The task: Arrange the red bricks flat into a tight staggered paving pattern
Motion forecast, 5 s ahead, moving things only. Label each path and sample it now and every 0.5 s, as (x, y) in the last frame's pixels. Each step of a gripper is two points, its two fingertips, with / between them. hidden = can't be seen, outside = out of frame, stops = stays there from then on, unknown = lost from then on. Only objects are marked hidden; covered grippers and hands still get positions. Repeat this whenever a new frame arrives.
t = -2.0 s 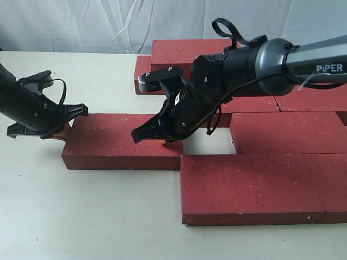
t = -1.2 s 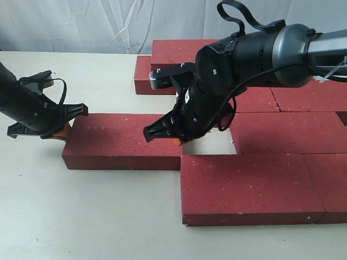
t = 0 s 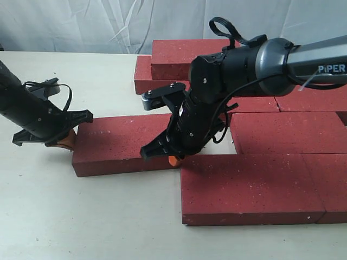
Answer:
red brick: (133, 144) (138, 145) (152, 144) (165, 142) (173, 142) (180, 141) stops
robot's left gripper: (82, 149)/(82, 149) (84, 153)/(84, 153) (94, 143)/(94, 143) (111, 140)/(111, 140) (123, 140)/(123, 140) (126, 139)/(126, 139) (130, 137)/(130, 137) (117, 138)/(118, 138) (89, 143)/(89, 143) (92, 54)/(93, 54) (117, 36)/(117, 36)
robot's right gripper: (170, 162)/(170, 162) (166, 164)/(166, 164) (156, 138)/(156, 138) (156, 135)/(156, 135) (156, 135)/(156, 135) (156, 135)/(156, 135) (156, 134)/(156, 134) (157, 134)/(157, 134) (205, 112)/(205, 112) (266, 75)/(266, 75) (257, 53)/(257, 53)

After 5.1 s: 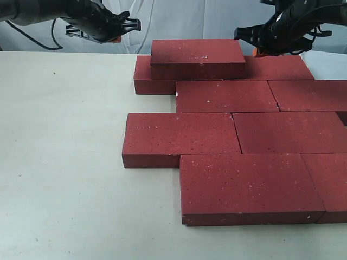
red brick: (197, 59) (197, 59) (196, 59) (190, 59) (176, 63) (143, 70) (114, 80) (97, 90) (96, 93) (94, 92) (91, 90)
robot's left gripper: (120, 39)/(120, 39) (135, 44)/(135, 44) (139, 56)/(139, 56) (148, 57)/(148, 57) (137, 59)/(137, 59) (104, 65)/(104, 65) (51, 90)/(51, 90) (50, 92)/(51, 92) (47, 93)/(53, 93) (28, 92)/(44, 90) (25, 94)/(41, 91)
robot's right gripper: (257, 55)/(257, 55) (257, 58)/(257, 58) (249, 62)/(249, 62) (237, 63)/(237, 63) (225, 69)/(225, 69) (194, 79)/(194, 79) (146, 89)/(146, 89) (144, 95)/(144, 95) (144, 100)/(144, 100) (141, 100)/(156, 97) (141, 83)/(157, 81)

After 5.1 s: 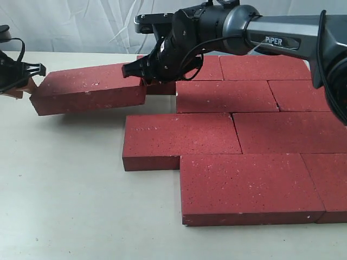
red brick: (90, 89) (92, 96) (94, 98) (94, 98) (94, 98) (94, 98) (96, 100) (98, 102) (99, 103) (103, 103) (107, 103)
robot's left gripper: (25, 95)/(41, 92) (27, 103)/(43, 100) (15, 86)/(29, 83) (18, 75)/(18, 75) (47, 93)/(48, 93) (52, 108)/(52, 108) (56, 119)/(56, 119) (58, 111)/(58, 111) (27, 94)/(27, 94) (41, 107)/(41, 107) (60, 115)/(60, 115)
robot's right gripper: (142, 85)/(159, 83) (157, 92)/(173, 88) (161, 78)/(167, 77) (164, 94)/(164, 94) (139, 92)/(140, 92) (137, 103)/(137, 103) (137, 111)/(138, 111) (136, 107)/(137, 107) (157, 106)/(157, 106) (188, 92)/(188, 92) (187, 91)/(187, 91)

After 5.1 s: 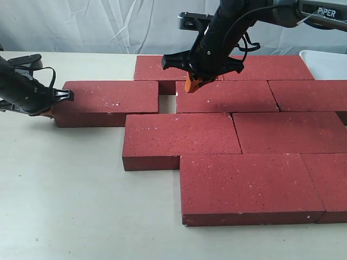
red brick: (107, 103) (118, 104) (126, 104) stops
robot's left gripper: (60, 115)/(60, 115) (72, 115)/(73, 115) (81, 116)/(81, 116) (67, 104)/(67, 104) (46, 99)/(47, 99) (72, 106)/(72, 106) (63, 108)/(63, 108) stops
robot's right gripper: (187, 91)/(187, 91) (187, 91)/(187, 91) (187, 91)/(187, 91) (187, 95)/(187, 95) (186, 103)/(187, 103) (155, 112)/(155, 112) (186, 103)/(186, 103) (312, 91)/(313, 91) outside outside outside

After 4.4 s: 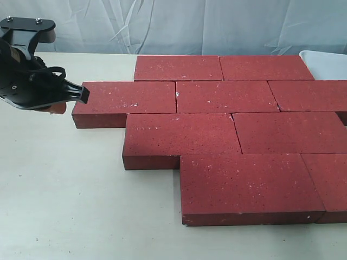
robot's left gripper: (62, 109)/(62, 109) (62, 109)/(62, 109) (62, 109)/(62, 109) (64, 105)/(64, 105) (64, 105)/(64, 105) (65, 102)/(65, 102) stops

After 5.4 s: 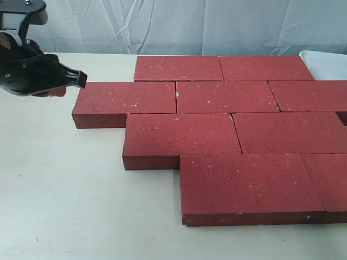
robot's left gripper: (63, 92)/(63, 92) (22, 60)/(22, 60) outside outside outside stops

